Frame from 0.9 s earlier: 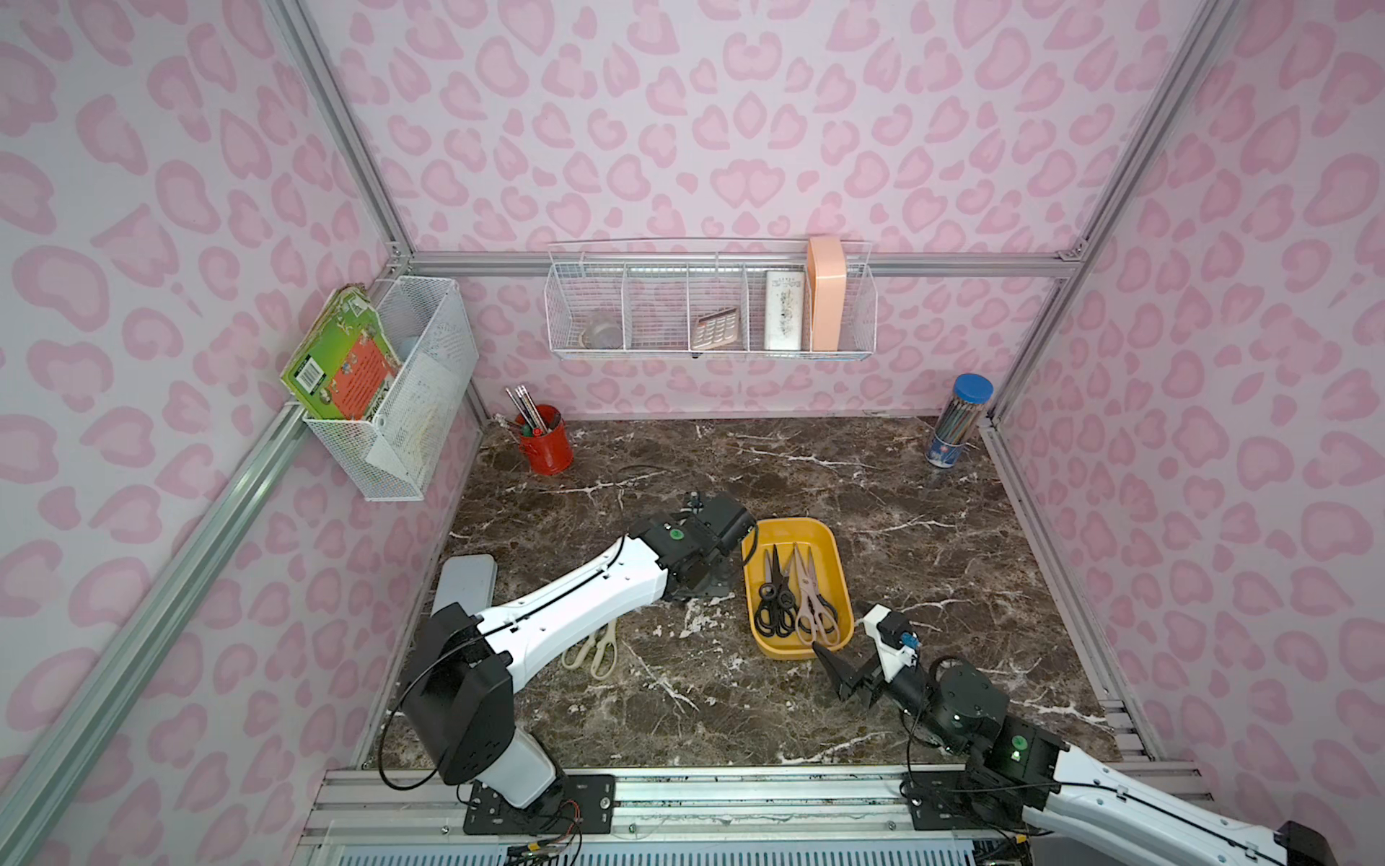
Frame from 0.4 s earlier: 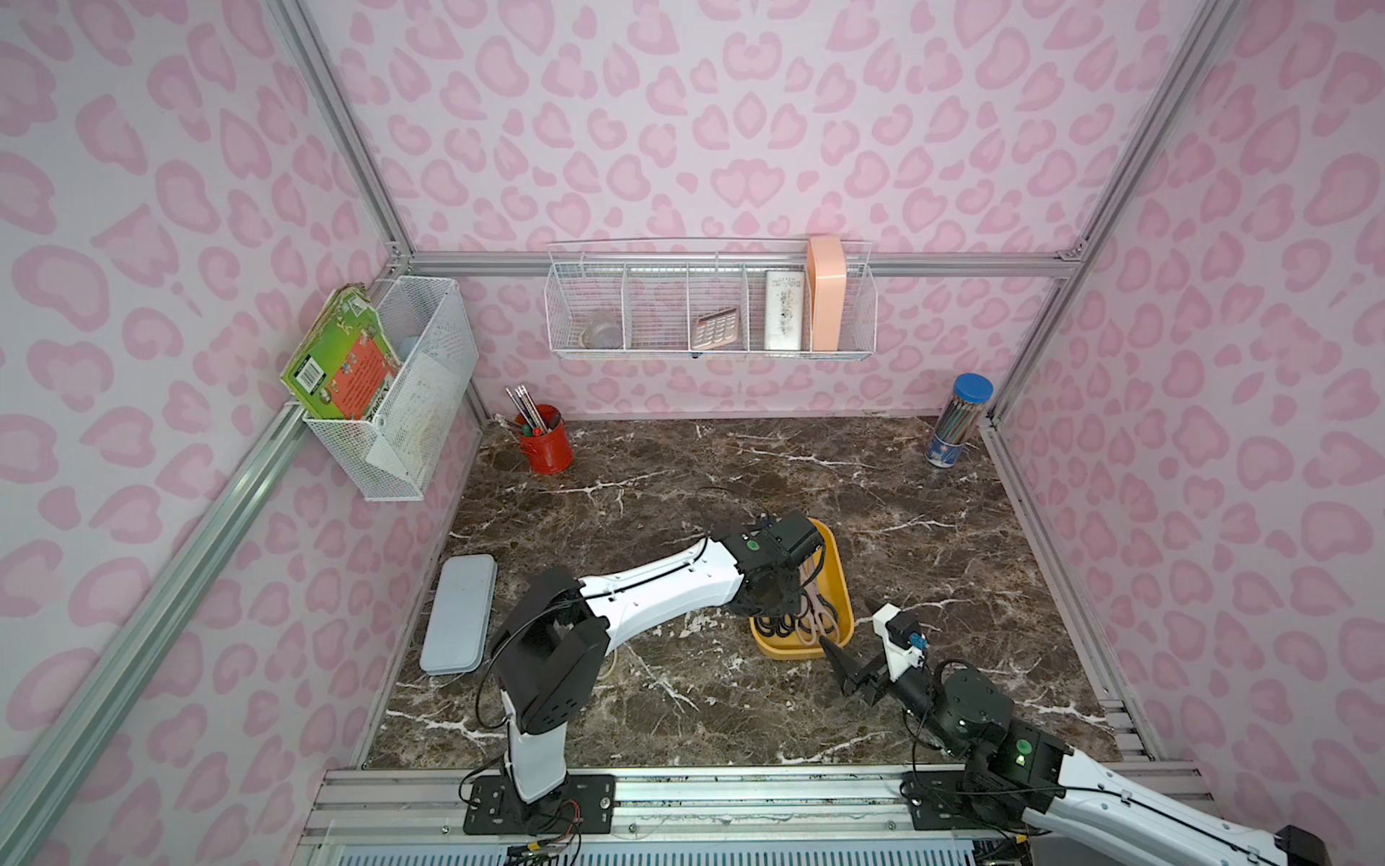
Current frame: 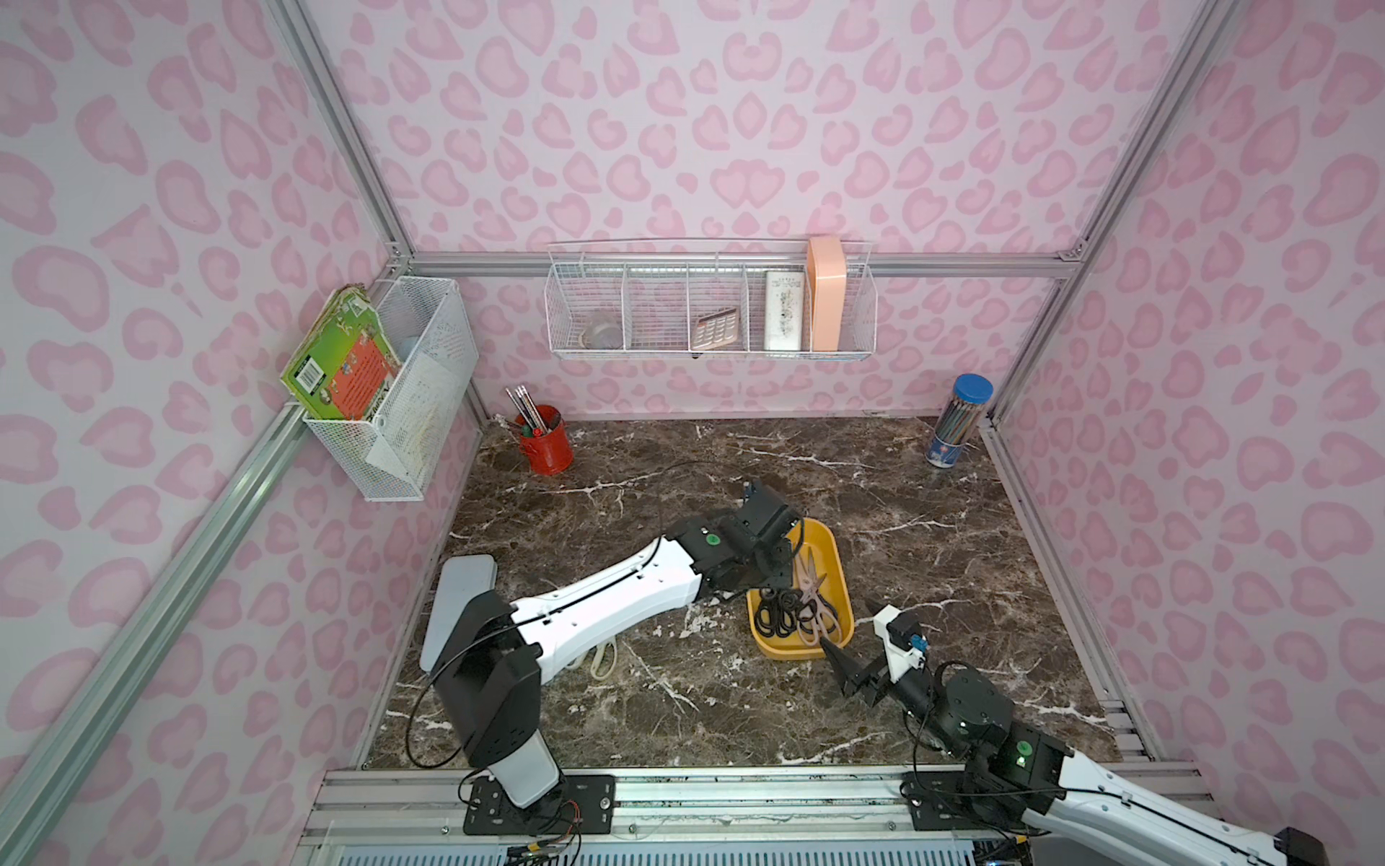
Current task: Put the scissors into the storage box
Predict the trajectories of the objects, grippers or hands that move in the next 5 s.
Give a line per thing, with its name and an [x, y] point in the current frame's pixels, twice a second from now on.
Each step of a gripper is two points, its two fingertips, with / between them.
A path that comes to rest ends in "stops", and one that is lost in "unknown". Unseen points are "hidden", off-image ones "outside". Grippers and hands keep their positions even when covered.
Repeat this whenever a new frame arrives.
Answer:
cream-handled scissors: [599, 637] [599, 637] [599, 637] [599, 637] [598, 639] [602, 647] [608, 654] [610, 654] [606, 640] [659, 594] [767, 590]
left gripper: [766, 585]/[792, 582] [587, 628]/[618, 622] [579, 642]/[614, 637] [576, 638]/[612, 635] [578, 634]/[607, 632] [592, 640]/[609, 638] [600, 650]/[613, 647] [604, 652]/[615, 649] [598, 636]/[611, 634] [650, 591]/[663, 591] [759, 586]/[772, 586]
right gripper: [822, 641]/[861, 628] [801, 664]/[837, 635] [804, 656]/[843, 635] [806, 651]/[845, 633] [806, 649]/[845, 632] [804, 651]/[842, 632] [803, 652]/[839, 632] [799, 660]/[835, 637] [785, 678]/[822, 644] [830, 585]/[880, 572] [854, 545]/[909, 542]

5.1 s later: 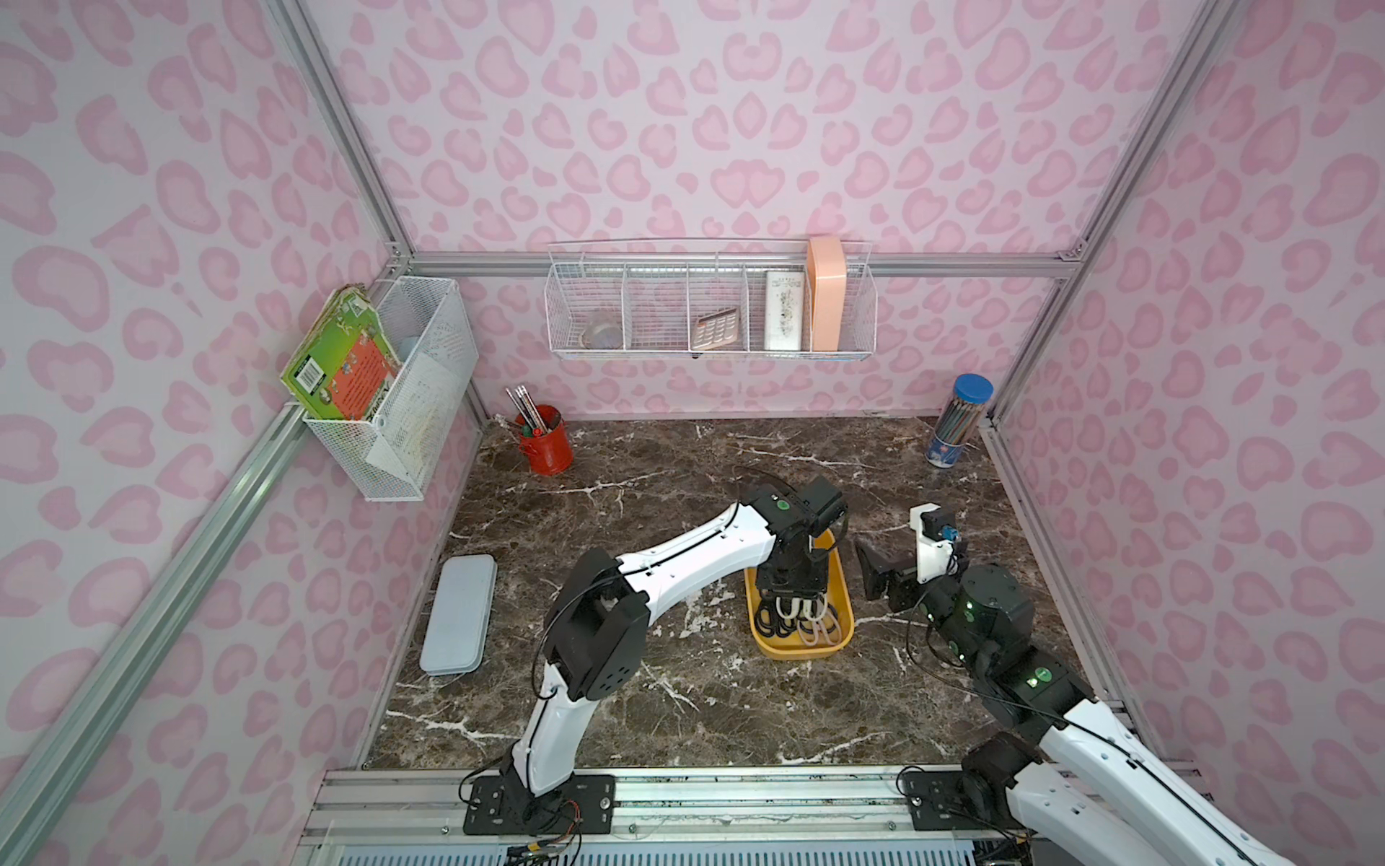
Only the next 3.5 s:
left gripper: [792, 589]/[805, 589] [783, 587]/[820, 585] [701, 541]/[736, 546] [526, 608]/[599, 608] [540, 572]/[611, 578] [530, 561]/[604, 561] [524, 553]/[598, 551] [526, 544]/[599, 542]
right gripper: [857, 541]/[913, 539] [861, 561]/[922, 554] [861, 541]/[922, 539] [915, 550]/[1002, 550] [924, 540]/[1007, 544] [922, 543]/[998, 548] [920, 527]/[996, 534] [916, 528]/[991, 531]

